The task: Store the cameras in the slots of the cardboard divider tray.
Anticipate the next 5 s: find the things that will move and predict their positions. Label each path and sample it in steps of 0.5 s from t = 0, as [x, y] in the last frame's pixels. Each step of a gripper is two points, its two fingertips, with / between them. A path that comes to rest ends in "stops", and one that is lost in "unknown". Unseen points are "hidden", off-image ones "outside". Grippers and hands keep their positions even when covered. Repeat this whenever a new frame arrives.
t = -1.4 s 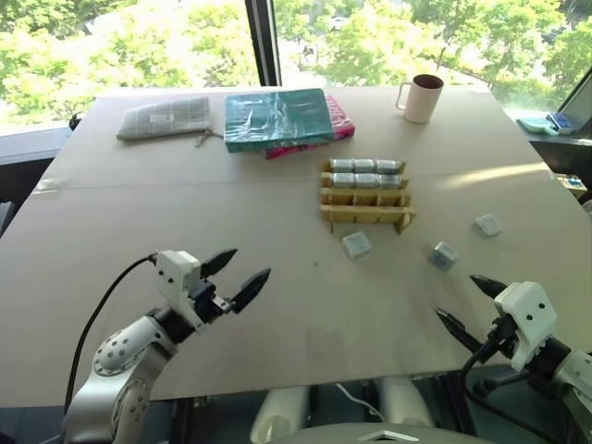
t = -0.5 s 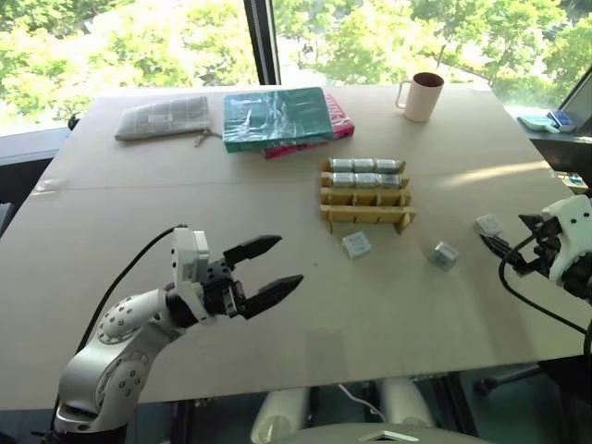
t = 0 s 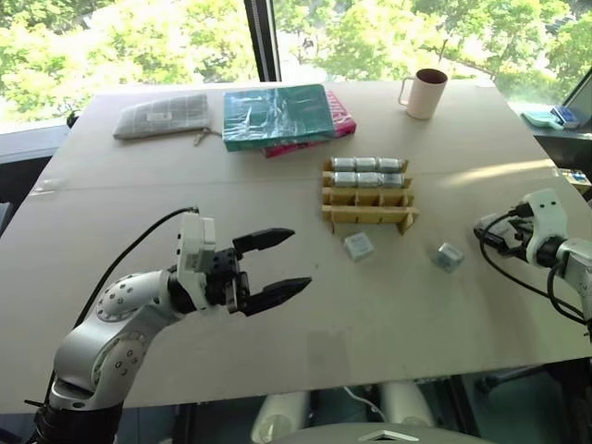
small silver camera: [490, 226] [448, 212] [406, 199] [372, 189] [359, 180] [357, 186] [359, 186] [355, 183] [350, 193] [349, 197] [347, 198]
left gripper: [295, 232]/[312, 278] [324, 217]/[337, 249] [354, 202]/[363, 220] [375, 190]/[379, 193] [359, 180]/[363, 188] [356, 182]/[360, 193] [358, 182]/[362, 194] [353, 178]/[357, 190] [348, 184]/[352, 199] [346, 180]/[351, 206] [333, 181]/[347, 213]
right gripper: [502, 219]/[474, 230] [455, 201]/[435, 222] [407, 184]/[396, 214] [369, 168]/[360, 208] [438, 176]/[413, 221] [493, 198]/[457, 244] [537, 188]/[499, 227] [541, 164]/[519, 208] [531, 164]/[519, 213] [522, 181]/[506, 228] [502, 202]/[469, 240]

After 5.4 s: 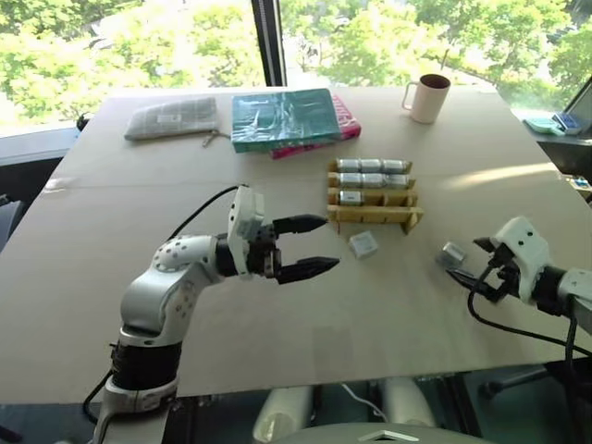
small silver camera: [351, 198] [348, 198] [345, 198] [343, 198] [341, 198] [338, 199] [336, 199] [333, 200] stops
small silver camera: [450, 256] [421, 233] [392, 209] [368, 191] [366, 193] [363, 195] [361, 196] [357, 196] stops
small silver camera: [363, 244] [361, 245] [359, 246] [357, 247] [354, 247] [352, 247] [350, 247] stops
left gripper: [328, 220]/[340, 261] [312, 227]/[328, 265] [296, 235]/[316, 269] [279, 243]/[303, 276] [276, 242]/[301, 276] [273, 241]/[299, 276] [273, 239]/[299, 274] stops
right gripper: [473, 241]/[445, 269] [436, 220]/[415, 245] [399, 199]/[384, 220] [369, 183]/[359, 203] [365, 182]/[358, 206] [360, 182]/[358, 209] [357, 181]/[356, 212] [358, 183]/[356, 198] [354, 183]/[354, 198] [352, 181]/[352, 197] [353, 182]/[352, 205]

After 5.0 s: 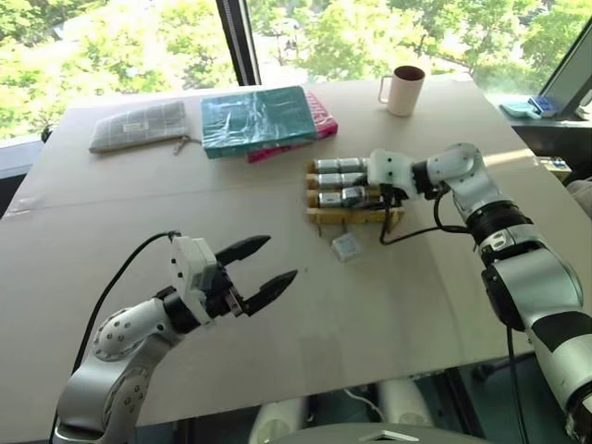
small silver camera: [330, 200] [335, 200] [335, 200] [335, 200] [335, 200] [339, 199] [345, 199] [349, 198] stops
small silver camera: [353, 196] [359, 199] [359, 199] [359, 199] [360, 199] [364, 198] [369, 198] [374, 199] stops
small silver camera: [347, 247] [351, 246] [349, 245] [347, 246] [335, 244] [334, 232] [370, 200] [396, 184] [409, 183] [402, 188] [403, 198]
left gripper: [271, 237]/[298, 270] [268, 246]/[291, 282] [259, 246]/[279, 285] [266, 245]/[285, 275] [302, 240]/[315, 252] [333, 228]/[339, 234] [367, 196]/[372, 205] [393, 180]/[397, 191] [407, 178]/[412, 191] [401, 183]/[405, 199] [403, 184]/[404, 209]
right gripper: [353, 182]/[352, 205] [367, 212]/[354, 252] [361, 227]/[345, 253] [354, 235]/[340, 258] [338, 229]/[329, 259] [338, 215]/[330, 257] [416, 194]/[401, 240] [469, 180]/[451, 222] [488, 152]/[464, 191] [487, 177]/[468, 216] [503, 184]/[481, 224]

